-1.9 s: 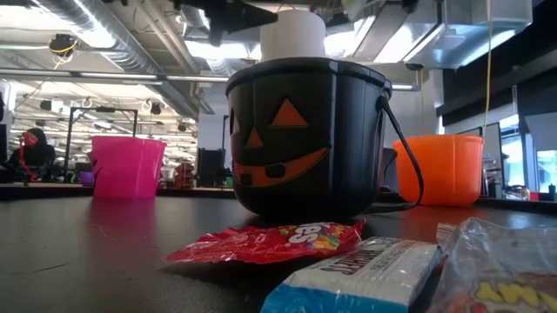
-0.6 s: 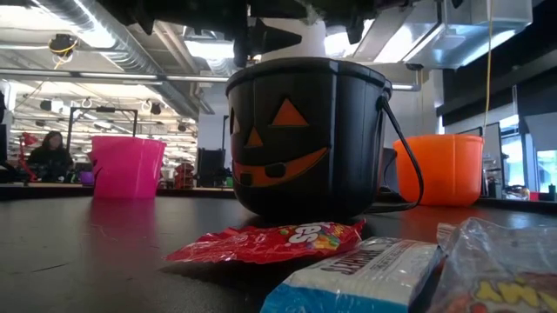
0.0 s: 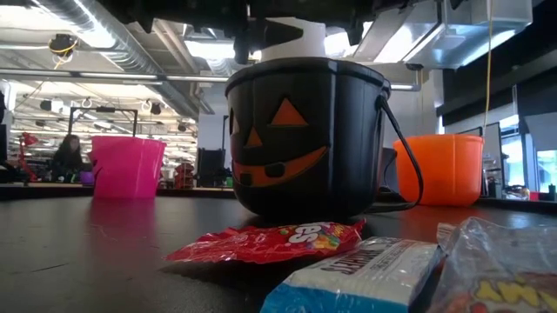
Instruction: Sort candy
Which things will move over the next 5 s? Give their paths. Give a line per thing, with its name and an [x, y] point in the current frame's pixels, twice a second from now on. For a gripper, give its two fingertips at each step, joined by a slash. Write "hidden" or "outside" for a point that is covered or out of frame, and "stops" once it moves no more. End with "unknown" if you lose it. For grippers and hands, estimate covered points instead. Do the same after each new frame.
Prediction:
black jack-o'-lantern bucket: [307, 137] [307, 137] [307, 137] [304, 137] [296, 133] [290, 125] [290, 122] [285, 127] [287, 133] [288, 139] [288, 144]
left gripper: [308, 15]/[304, 33] [292, 36]/[285, 54] [275, 56]/[266, 76] [258, 72]/[248, 105] [246, 77]/[234, 113] [245, 73]/[233, 93] [258, 67]/[247, 75] [273, 65]/[263, 73] [280, 71]/[270, 80] [286, 78]/[276, 87] [275, 93]/[267, 99]
right gripper: [315, 14]/[319, 20] [315, 37]/[322, 44] [314, 55]/[324, 63] [315, 57]/[325, 67] [319, 55]/[330, 67] [327, 48]/[338, 60] [323, 52]/[333, 61] [317, 73]/[326, 80] [320, 101]/[330, 108] [324, 129]/[335, 136] [331, 147]/[341, 155]

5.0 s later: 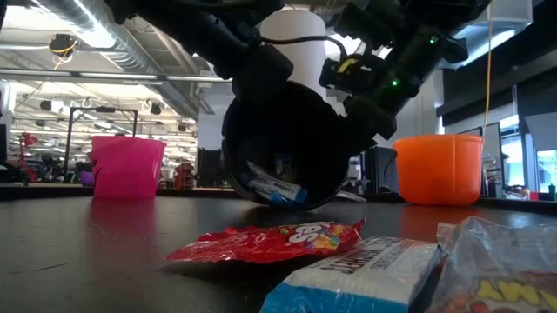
black jack-o'-lantern bucket: [287, 144] [299, 142] [307, 144] [306, 149] [305, 150] [305, 150] [305, 151] [303, 152] [301, 153] stops
small clear-wrapped green candy: [285, 165] [298, 167] [304, 166] [301, 167] [294, 165] [294, 165] [294, 165] [292, 164] hidden hidden hidden
left gripper: [275, 93]/[267, 99] [275, 94]/[268, 99] [298, 88]/[291, 94] [312, 90]/[305, 96] [315, 92]/[308, 98] [314, 93]/[308, 99] [315, 94]/[308, 100] [315, 96]/[308, 101] [316, 98]/[309, 104] [317, 100]/[310, 106] [313, 102]/[307, 109]
right gripper: [331, 150]/[341, 156] [330, 117]/[339, 130] [342, 126]/[349, 139] [319, 155]/[327, 165] [309, 152]/[316, 163] [318, 135]/[324, 148] [302, 150]/[308, 163] [292, 157]/[298, 169] [288, 160]/[293, 168] [284, 162]/[288, 168] [290, 153]/[292, 157]

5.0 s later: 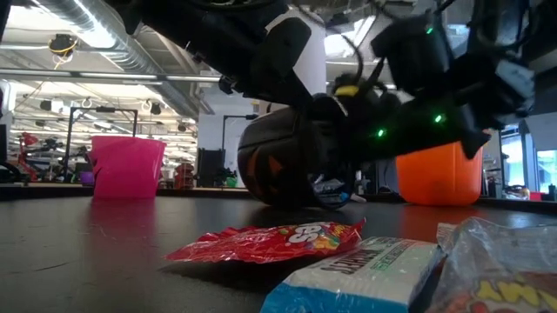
black jack-o'-lantern bucket: [298, 155] [300, 153] [300, 153] [304, 154] [303, 154] [303, 154] [302, 154] [300, 155] [306, 154] [340, 134] [330, 132]
small clear-wrapped green candy: hidden [328, 140] [379, 90] [417, 166] [460, 210] stops
left gripper: [313, 102]/[307, 109] [311, 91]/[305, 97] [305, 76]/[301, 83] [311, 52]/[305, 60] [320, 53]/[305, 65] [338, 69]/[321, 73] [344, 85]/[338, 89] [323, 102]/[316, 103] [314, 106]/[308, 106] [322, 78]/[315, 79] [312, 72]/[303, 73]
right gripper: [290, 153]/[292, 157] [338, 130]/[340, 134] [389, 80]/[391, 83] [421, 153]/[424, 156] [426, 158]/[431, 165] [421, 151]/[426, 158] [420, 148]/[424, 154] [419, 147]/[423, 153] [419, 146]/[423, 152] [418, 129]/[422, 135] [414, 75]/[418, 86]

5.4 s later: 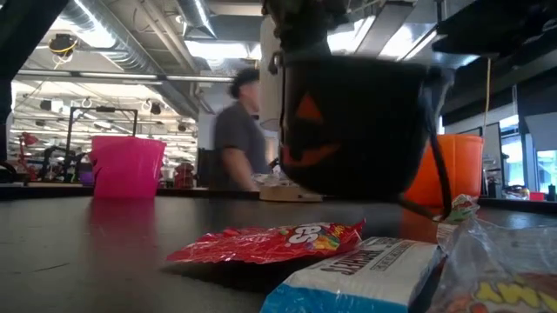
black jack-o'-lantern bucket: [360, 127] [347, 136] [332, 132] [327, 136] [322, 143] [318, 143] stops
left gripper: [326, 74]/[315, 76] [303, 86]/[293, 91] [279, 82]/[269, 92] [280, 77]/[270, 89] [278, 61]/[269, 77] [258, 24]/[255, 45] [241, 3]/[242, 26] [235, 7]/[236, 29] [236, 16]/[235, 36] [236, 23]/[233, 42] [236, 23]/[233, 41]
right gripper: [433, 29]/[432, 48] [447, 18]/[443, 38] [456, 11]/[449, 32] [453, 15]/[449, 33] [446, 20]/[444, 37] [440, 49]/[439, 66] [449, 107]/[451, 119] [463, 145]/[467, 152] [467, 165]/[469, 174] [470, 181]/[472, 192] [468, 181]/[471, 192]

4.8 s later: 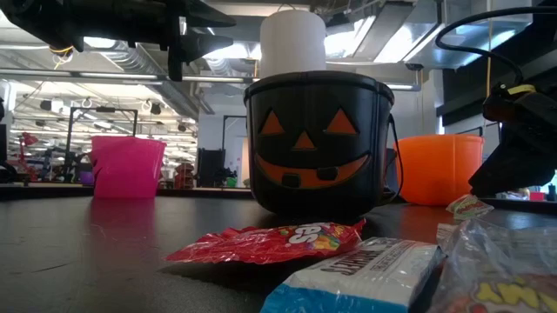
small clear-wrapped green candy: [469, 208] [469, 208] [469, 208] [464, 203] [459, 197] [453, 192] [432, 130] [396, 99] [361, 82] [325, 64] [290, 47]
left gripper: [236, 23]/[233, 42] [236, 23]/[233, 41] [236, 23]/[233, 42] [236, 24]/[233, 42] [236, 25]/[233, 43] [236, 25]/[233, 43] [234, 17]/[231, 37] [249, 30]/[245, 50] [261, 34]/[256, 54] [274, 37]/[267, 59] [286, 40]/[278, 64]
right gripper: [468, 181]/[471, 192] [468, 181]/[471, 192] [465, 177]/[467, 190] [461, 176]/[464, 186] [457, 175]/[460, 182] [453, 174]/[456, 178] [439, 120]/[441, 124] [401, 82]/[404, 85] [364, 65]/[366, 69] [326, 49]/[328, 53] [289, 32]/[291, 37]

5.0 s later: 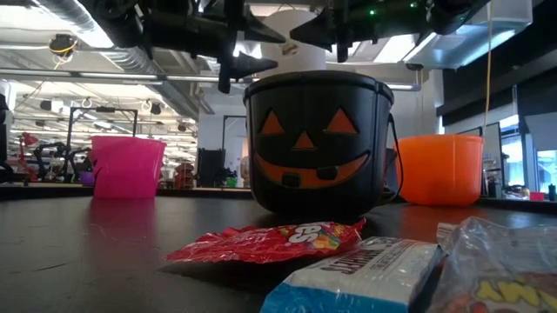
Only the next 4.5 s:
black jack-o'-lantern bucket: [318, 143] [318, 143] [318, 143] [318, 143] [318, 143] [316, 142] [334, 142] stops
left gripper: [286, 40]/[278, 64] [279, 56]/[272, 80] [266, 87]/[260, 109] [264, 92]/[258, 114] [265, 92]/[258, 113] [263, 97]/[256, 127] [274, 88]/[269, 121] [282, 48]/[275, 70] [252, 123]/[246, 136] [281, 152]/[275, 169]
right gripper: [289, 32]/[291, 37] [296, 43]/[299, 49] [307, 65]/[312, 70] [313, 62]/[318, 68] [319, 52]/[322, 58] [331, 43]/[333, 49] [338, 44]/[340, 50] [339, 42]/[342, 48] [340, 46]/[344, 52] [336, 55]/[342, 63]

